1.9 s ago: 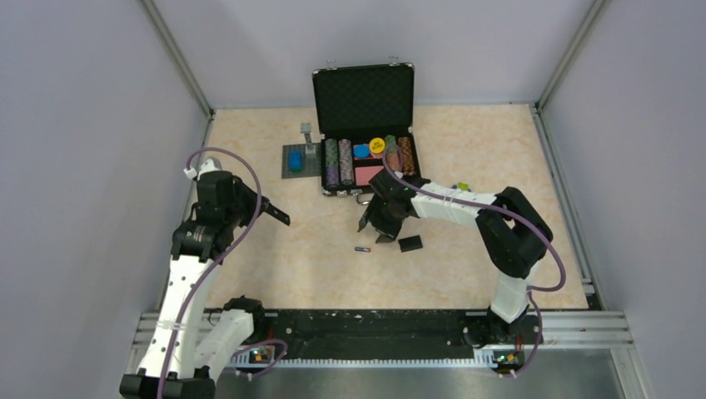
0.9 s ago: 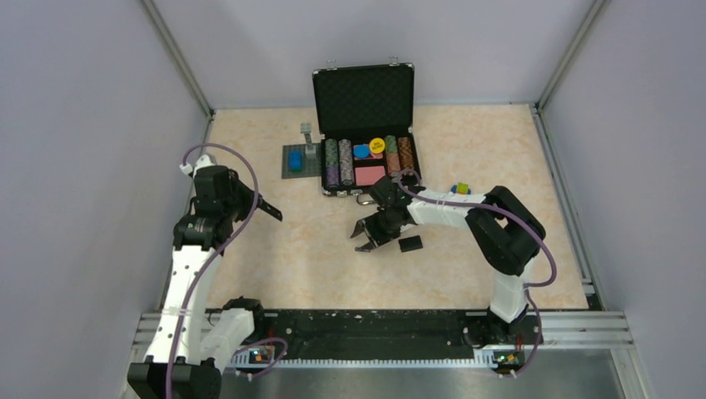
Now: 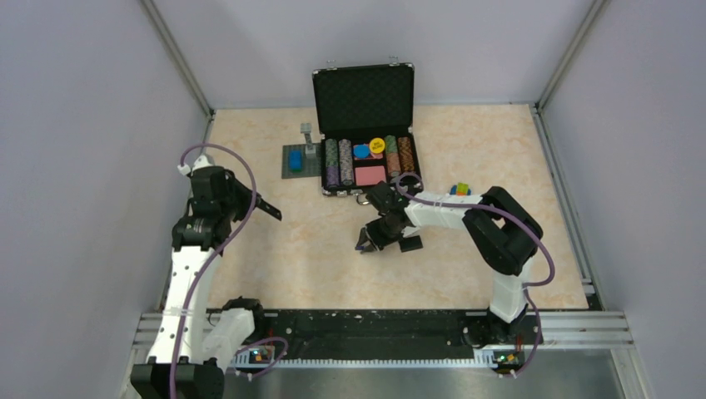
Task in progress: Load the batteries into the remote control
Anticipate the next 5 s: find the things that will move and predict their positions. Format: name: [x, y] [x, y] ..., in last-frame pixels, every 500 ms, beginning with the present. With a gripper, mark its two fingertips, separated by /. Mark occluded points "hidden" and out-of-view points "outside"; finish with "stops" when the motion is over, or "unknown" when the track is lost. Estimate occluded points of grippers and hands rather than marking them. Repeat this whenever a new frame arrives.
black remote control: [260, 204] [261, 205] [271, 203] [300, 206] [326, 224] [337, 235] stops
small purple battery: [362, 249] [363, 251] [365, 239] [364, 214] [358, 233] [353, 255] stops
left gripper: [255, 205]/[259, 197] [256, 206]/[260, 198] [266, 205]/[271, 198] [294, 207]/[302, 199] [320, 223]/[330, 217] [332, 234]/[345, 229] stops
right gripper: [356, 247]/[361, 254] [357, 250]/[361, 255] [361, 239]/[365, 242] [360, 214]/[364, 217] [356, 235]/[360, 239] [353, 260]/[357, 265] [351, 263]/[356, 269] [350, 263]/[354, 269] [349, 263]/[352, 268] [347, 257]/[351, 262] [351, 252]/[359, 256]

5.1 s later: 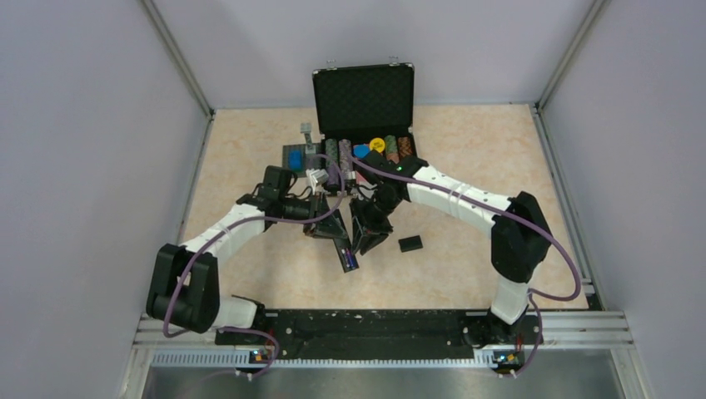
black remote control: [340, 239] [341, 237] [341, 225] [342, 209] [341, 203] stops
small purple battery: [350, 258] [351, 254] [353, 240] [354, 221] [353, 215] stops
left gripper: [335, 238]/[347, 234] [336, 235]/[348, 232] [336, 224]/[348, 219] [336, 207]/[348, 201] [334, 200]/[346, 193] stops
right gripper: [353, 251]/[362, 255] [353, 242]/[370, 244] [359, 227]/[371, 232] [366, 213]/[364, 224] [367, 208]/[362, 221] [365, 209]/[361, 220] [364, 209]/[360, 220] [364, 207]/[359, 220] [364, 208]/[359, 222] stops

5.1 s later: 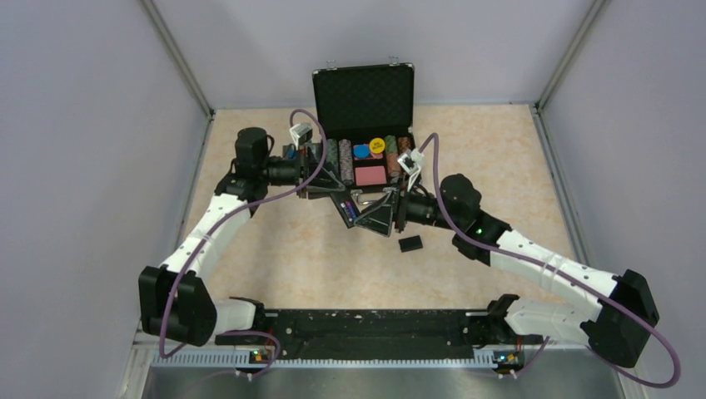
black remote control: [340, 199] [338, 198] [335, 198] [329, 199] [320, 199] [312, 199] [304, 200] [296, 200] [288, 200] stops
small purple battery: [352, 211] [350, 211] [349, 212] [342, 211] [334, 211] [327, 210] [319, 210] [311, 209] [304, 209] stops
black battery cover: [410, 244] [410, 244] [410, 244] [408, 243] [406, 243] [404, 243] [401, 243] [399, 243] stops
left gripper: [333, 196]/[345, 190] [331, 195]/[343, 187] [329, 195]/[341, 188] [322, 196]/[333, 189] [314, 197]/[325, 190] [306, 199]/[316, 191] [298, 200]/[307, 192] [291, 201]/[299, 193] [283, 202]/[290, 193] stops
right gripper: [361, 213]/[355, 223] [357, 216]/[353, 224] [355, 219]/[351, 226] [359, 222]/[356, 229] [362, 225]/[363, 233] [366, 228]/[369, 237] [370, 231]/[375, 241] [374, 234]/[382, 245] [378, 237]/[388, 249] [382, 240]/[392, 252] [384, 244]/[394, 254]

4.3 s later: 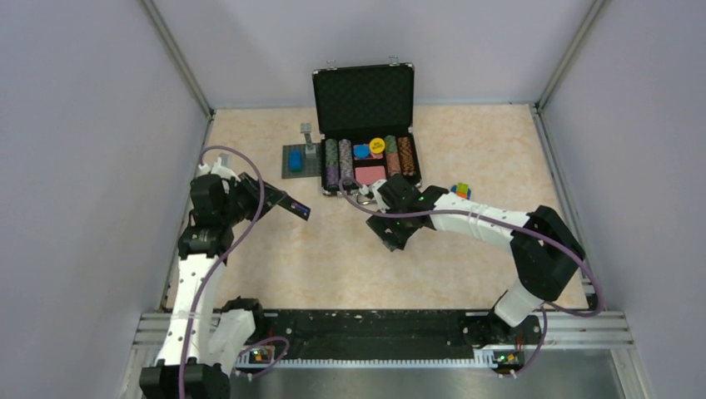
black remote control: [284, 201] [286, 202] [288, 203] [290, 204] [292, 206] [296, 212] [305, 217] [322, 221] stops
small purple battery: [299, 208] [302, 210] [304, 211] [307, 213] [310, 215] [313, 222] [318, 226] hidden hidden hidden hidden
black battery cover: [395, 242] [395, 244] [395, 245] [395, 247] [394, 246] [389, 239] [377, 235] [356, 244] hidden hidden hidden
left gripper: [278, 203]/[285, 194] [280, 204]/[287, 195] [282, 205]/[289, 196] [284, 206]/[291, 197] [287, 209]/[293, 200] [292, 214]/[298, 206] [299, 219]/[306, 209] [315, 224]/[322, 215] stops
right gripper: [381, 239]/[392, 251] [383, 242]/[393, 253] [385, 246]/[395, 255] [388, 249]/[397, 257] [387, 248]/[398, 256] [377, 234]/[395, 249] [361, 225]/[382, 246] [344, 237]/[356, 252] [338, 236]/[355, 254] stops

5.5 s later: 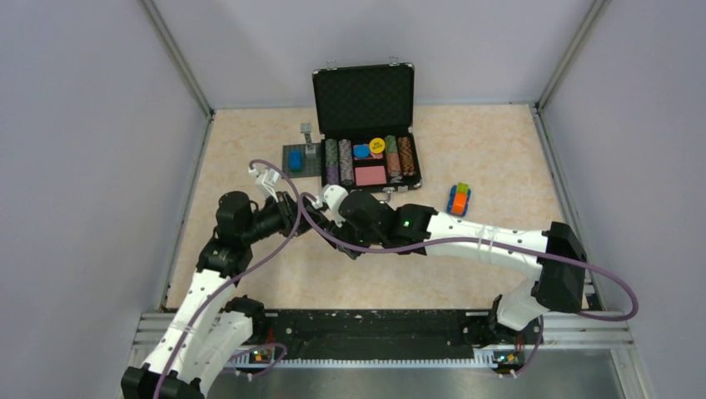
black remote control: [324, 222] [324, 221] [323, 220] [323, 220] [324, 220] [325, 220] [322, 219] [318, 218] [320, 206] [312, 184] [308, 176]
black battery cover: hidden hidden hidden hidden hidden hidden hidden hidden [335, 217] [331, 195] [328, 187]
left gripper: [313, 223]/[322, 213] [313, 222]/[321, 212] [312, 222]/[321, 212] [312, 222]/[321, 212] [313, 222]/[322, 211] [314, 220]/[322, 209] [314, 220]/[322, 210] [313, 221]/[321, 211] [311, 206]/[320, 197] [303, 185]/[311, 174] [300, 178]/[307, 166]
right gripper: [333, 238]/[352, 259] [332, 237]/[351, 258] [332, 237]/[350, 258] [331, 237]/[350, 258] [332, 238]/[351, 258] [331, 237]/[351, 259] [326, 231]/[347, 258] [319, 222]/[342, 256] [354, 195]/[372, 215] [339, 182]/[360, 202] [324, 182]/[346, 199]

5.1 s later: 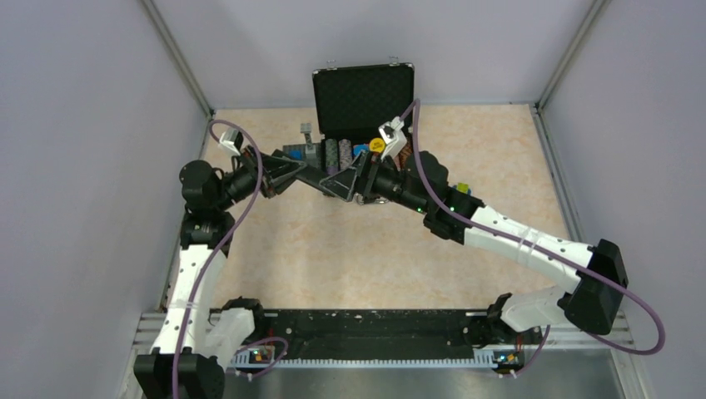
black remote control: [307, 174] [305, 170] [304, 170] [304, 170] [303, 171] [302, 171] [301, 171] [296, 168] [290, 165] [293, 169] [299, 177]
black battery cover: [328, 185] [325, 181] hidden hidden hidden hidden hidden hidden hidden [313, 172] [320, 190]
left gripper: [299, 176]/[306, 164] [296, 173]/[303, 160] [296, 173]/[303, 160] [294, 173]/[302, 160] [294, 174]/[301, 161] [294, 175]/[301, 163] [293, 176]/[299, 164] [288, 174]/[293, 162] [284, 171]/[288, 158] [286, 176]/[292, 164] [291, 182]/[300, 171]
right gripper: [320, 183]/[343, 198] [316, 176]/[338, 192] [308, 179]/[329, 192] [306, 178]/[326, 190] [304, 178]/[322, 188] [301, 175]/[316, 186] [298, 168]/[311, 181] [294, 159]/[305, 174] [289, 150]/[301, 168] [289, 153]/[306, 168] [325, 169]/[343, 180]

